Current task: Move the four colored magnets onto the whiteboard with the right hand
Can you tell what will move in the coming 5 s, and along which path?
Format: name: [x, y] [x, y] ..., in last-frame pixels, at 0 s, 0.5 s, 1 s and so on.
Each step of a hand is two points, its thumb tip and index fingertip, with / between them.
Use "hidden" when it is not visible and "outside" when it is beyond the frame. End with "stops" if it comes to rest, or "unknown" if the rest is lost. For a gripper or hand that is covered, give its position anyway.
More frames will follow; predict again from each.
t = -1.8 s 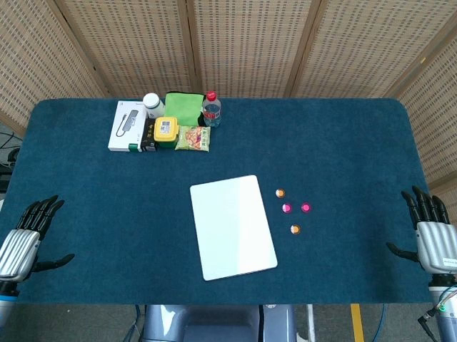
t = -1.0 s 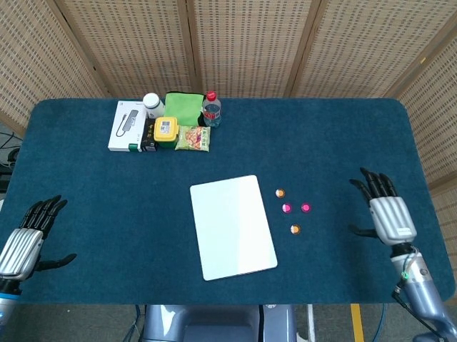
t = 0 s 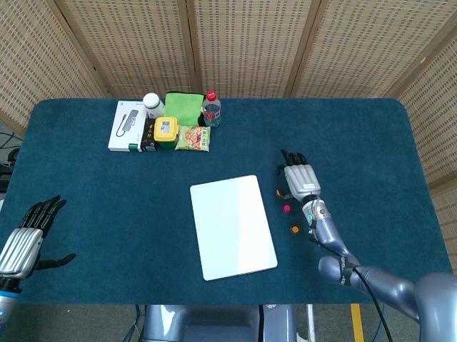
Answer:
orange round magnet: [280, 193] [280, 193] [280, 193] [281, 194] [277, 192] [251, 193] [236, 203] stops
right robot hand: [278, 192]/[278, 175] [279, 199]/[278, 183] [280, 199]/[278, 188] [281, 199]/[279, 190] [277, 197]/[276, 187] [251, 199]/[249, 188] [238, 209]/[228, 176] [264, 215]/[256, 185] [285, 217]/[281, 197] [287, 215]/[284, 201] [287, 214]/[284, 203]

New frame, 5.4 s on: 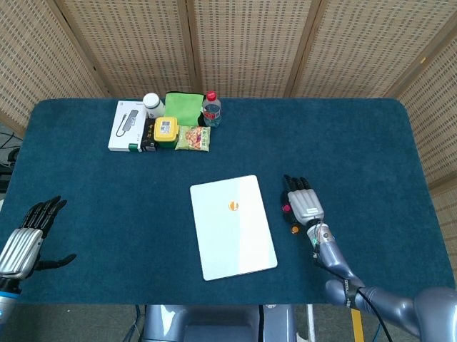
pink round magnet: [286, 208] [286, 209] [270, 203] [246, 211] [233, 222] [227, 229] stops
right robot hand: [287, 214]/[285, 203] [287, 214]/[285, 204] [269, 209]/[268, 198] [245, 217]/[243, 205] [244, 221]/[239, 205] [257, 217]/[250, 191] [305, 214]/[303, 199] [307, 214]/[306, 202] stops

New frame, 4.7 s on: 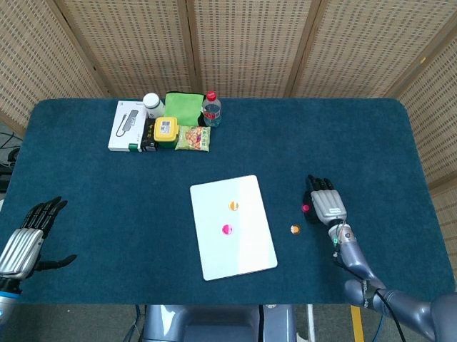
pink round magnet: [306, 207] [302, 207] [284, 216] [264, 226] [257, 227] stops
orange round magnet: [295, 229] [295, 229] hidden hidden [295, 229] hidden [295, 229] [295, 229] [295, 229] [294, 230] [286, 224]
right robot hand: [306, 213]/[305, 203] [302, 213]/[301, 202] [285, 222]/[283, 210] [264, 232]/[262, 220] [258, 232]/[252, 211] [275, 229]/[268, 204] [296, 236]/[292, 221] [296, 235]/[293, 223] [296, 235]/[293, 224] [295, 236]/[293, 225] [287, 230]/[285, 219]

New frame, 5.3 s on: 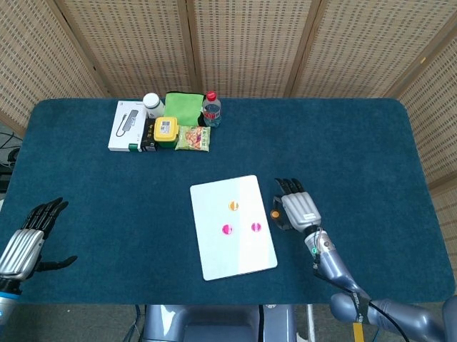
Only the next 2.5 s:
orange round magnet: [275, 214] [231, 209] [213, 211] stops
right robot hand: [276, 221]/[274, 209] [233, 215]/[230, 203] [215, 216]/[212, 204] [212, 216]/[208, 204] [215, 214]/[211, 202] [218, 212]/[213, 196]

